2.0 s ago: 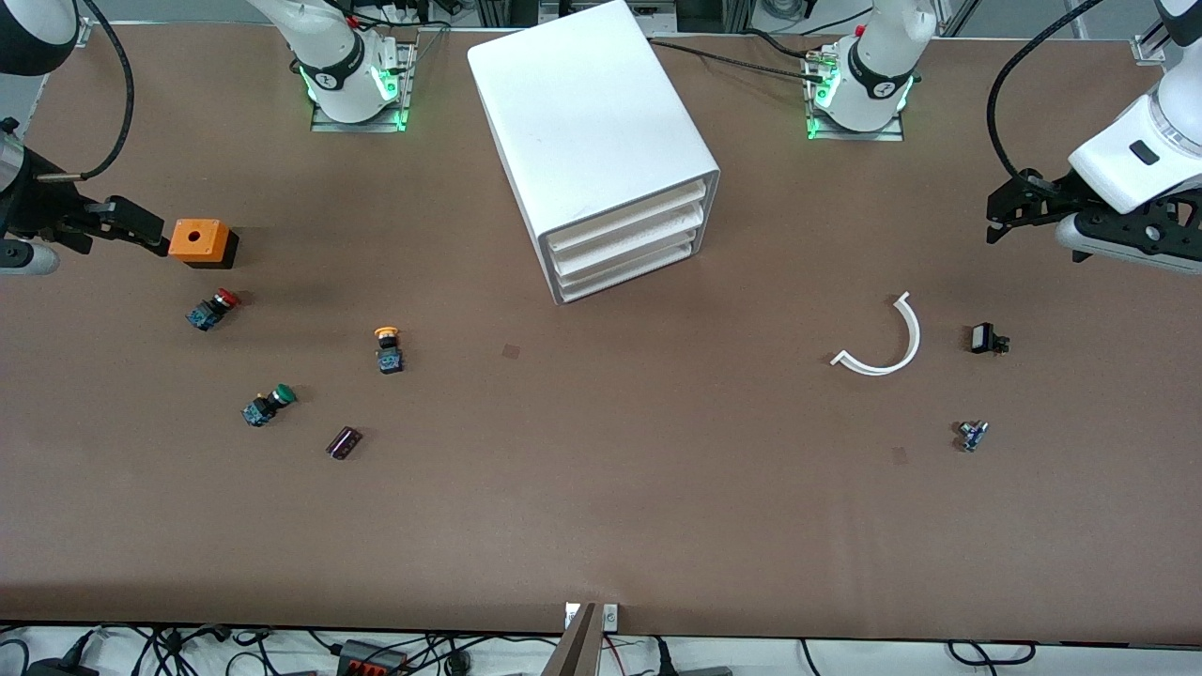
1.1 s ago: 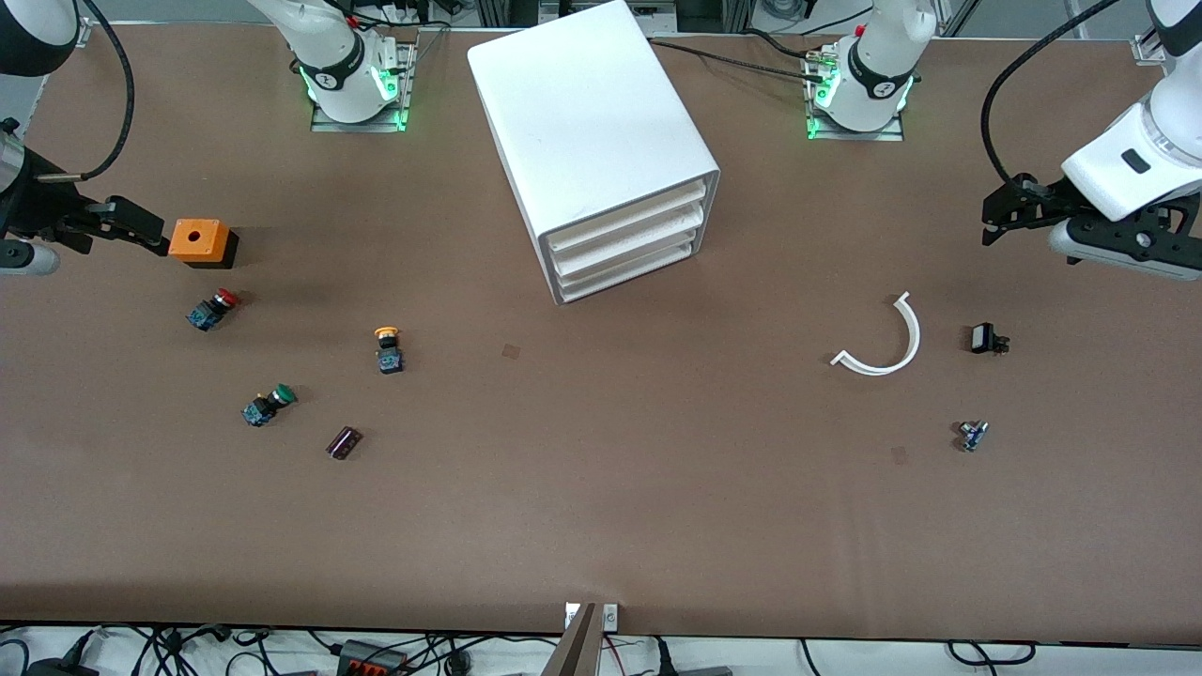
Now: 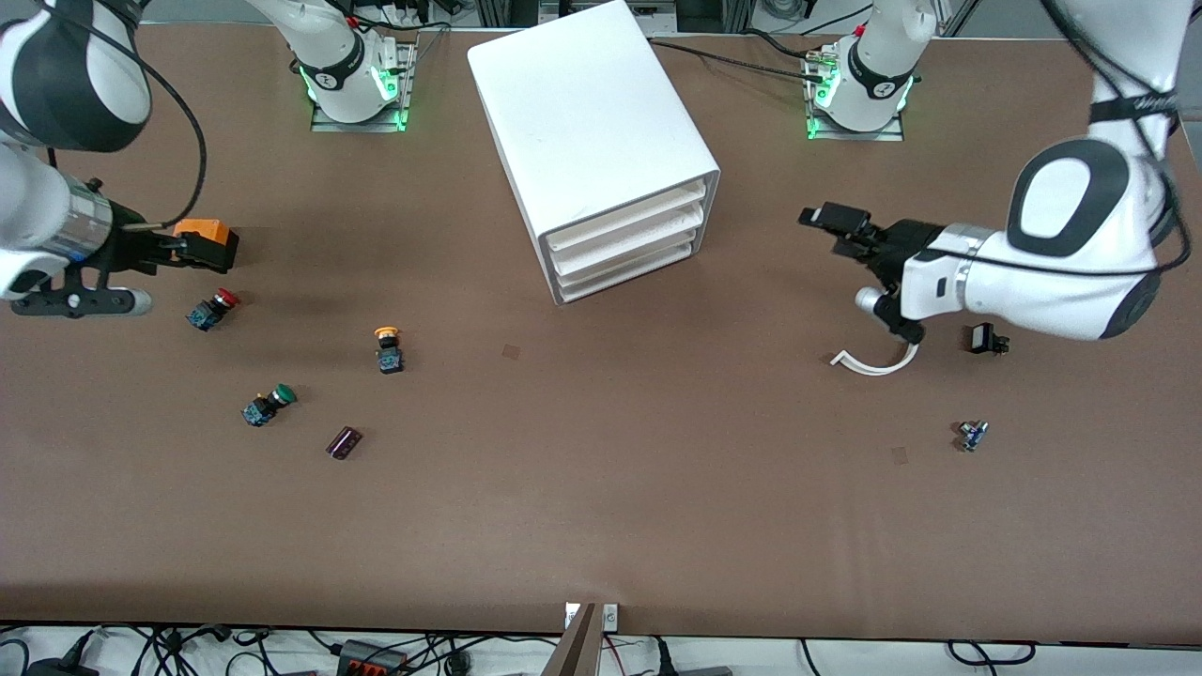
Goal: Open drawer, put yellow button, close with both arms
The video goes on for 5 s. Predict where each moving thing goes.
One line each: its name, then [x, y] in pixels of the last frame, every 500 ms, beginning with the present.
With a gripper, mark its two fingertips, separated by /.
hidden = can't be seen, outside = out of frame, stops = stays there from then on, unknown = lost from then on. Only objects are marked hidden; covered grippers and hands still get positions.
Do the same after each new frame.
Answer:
yellow push button: [389, 349] [389, 349] [389, 349] [389, 349] [389, 349] [389, 349] [389, 349] [385, 351] [395, 341] [405, 331] [473, 301]
white drawer: [601, 139] [601, 139] [601, 139] [601, 139] [601, 139] [619, 183] [645, 242] [648, 251] stops
robot's left gripper: [801, 217]/[832, 245] [717, 230]/[728, 259] [684, 207]/[692, 230] [669, 195]/[674, 215] [668, 203]/[669, 208] [679, 227]/[680, 232] [716, 287]/[717, 292] [722, 292]/[727, 311] [738, 275]/[757, 295] [800, 308]/[847, 325] [877, 334]/[940, 342]
robot's right gripper: [157, 268]/[222, 267] [220, 299]/[280, 291] [272, 328]/[328, 317] [319, 351]/[370, 339] [347, 360]/[396, 348] [357, 358]/[403, 347] [365, 356]/[399, 347] [371, 356]/[392, 351] [343, 373]/[366, 369] [363, 344]/[388, 347] [459, 295]/[481, 308]

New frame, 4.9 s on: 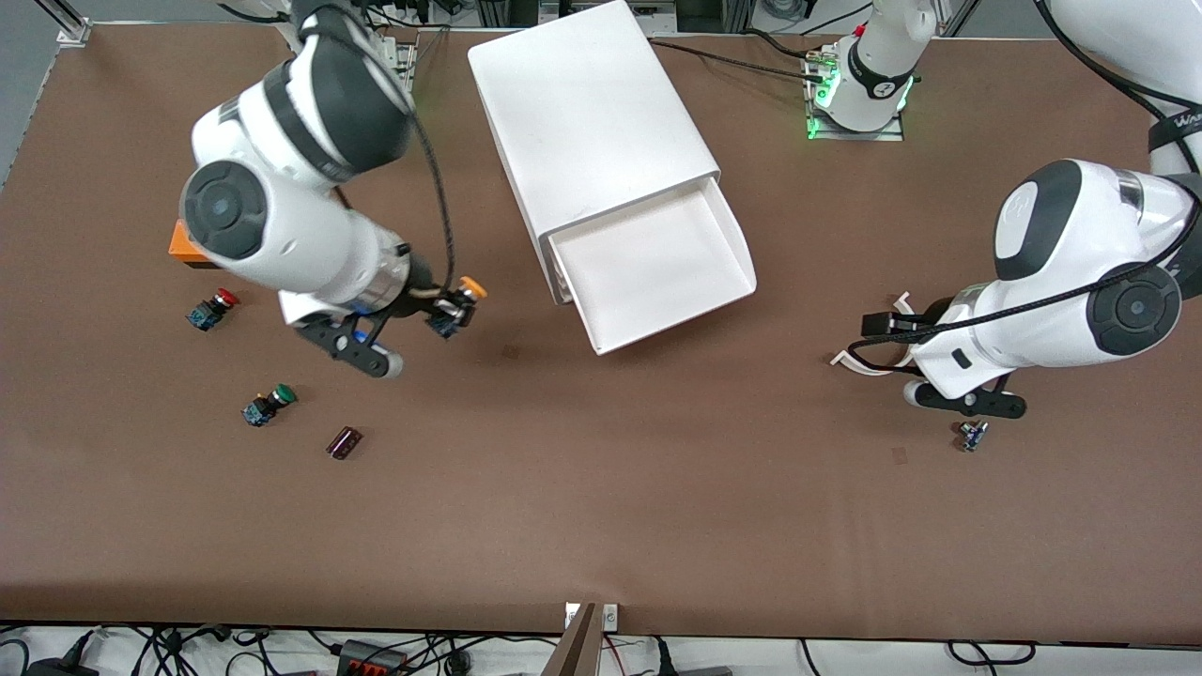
yellow push button: [454, 308] [565, 267] [630, 265] [652, 269] [653, 273] [654, 276] [654, 276] [654, 276] [654, 276] [653, 276] [637, 244]
white drawer: [648, 252] [648, 252] [648, 252] [648, 252] [648, 252] [648, 252] [648, 252] [648, 252] [648, 252] [648, 251] [632, 217]
robot's left gripper: [867, 330]/[928, 339] [892, 350]/[957, 344] [893, 353]/[957, 345] [892, 353]/[956, 344] [892, 353]/[956, 344] [887, 352]/[951, 344] [835, 366]/[895, 351] [738, 372]/[794, 349] [695, 358]/[750, 339] [671, 347]/[725, 331] [645, 304]/[699, 289]
robot's right gripper: [442, 304]/[465, 315] [557, 260]/[574, 280] [620, 255]/[632, 276] [646, 259]/[656, 280] [643, 252]/[660, 290] [632, 247]/[653, 300] [547, 270]/[580, 321] [398, 320]/[447, 359] [289, 358]/[344, 384] [206, 369]/[264, 388] [122, 347]/[187, 363]

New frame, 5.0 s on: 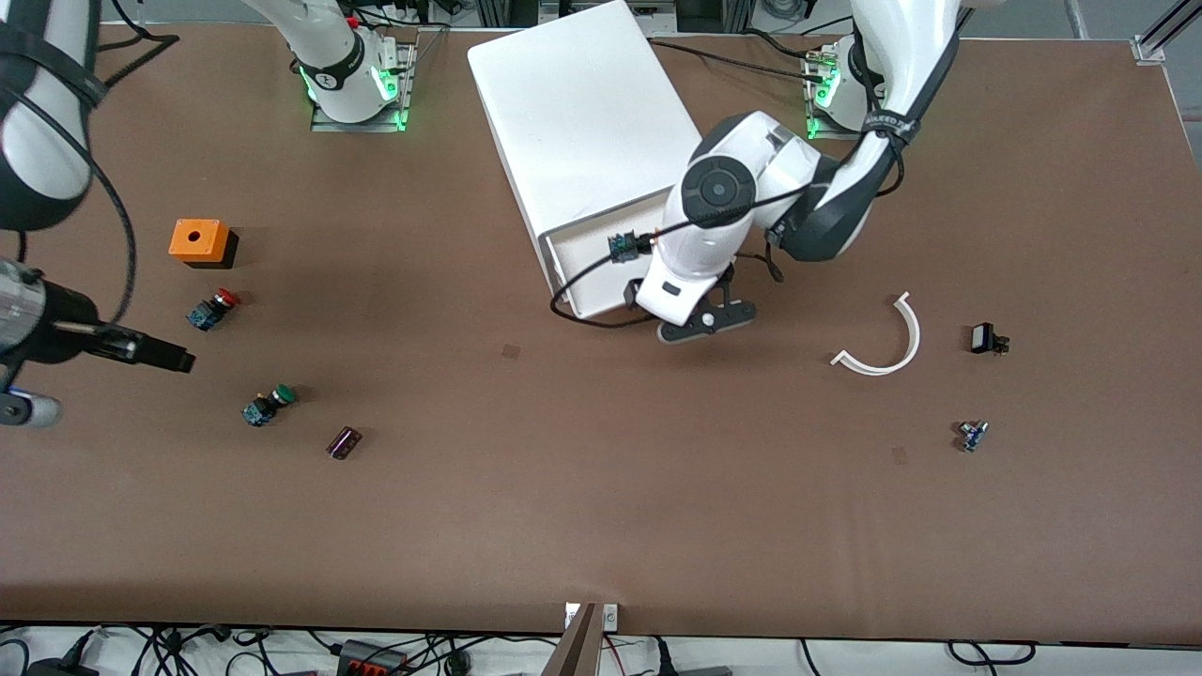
white drawer: [633, 218] [614, 172] [603, 144] stops
robot's left gripper: [645, 305]/[699, 291] [623, 267]/[677, 255] [613, 253]/[665, 241] [609, 243]/[661, 229] [639, 258]/[692, 243] [771, 294]/[834, 290] [888, 289]/[961, 293] [996, 257]/[1072, 266] [992, 241]/[1070, 250] [992, 232]/[1069, 241] [993, 231]/[1070, 240]
robot's right gripper: [125, 348]/[189, 364] [40, 308]/[112, 316] [55, 290]/[130, 294] [71, 268]/[144, 272] [77, 258]/[150, 262] [83, 249]/[155, 253] stops

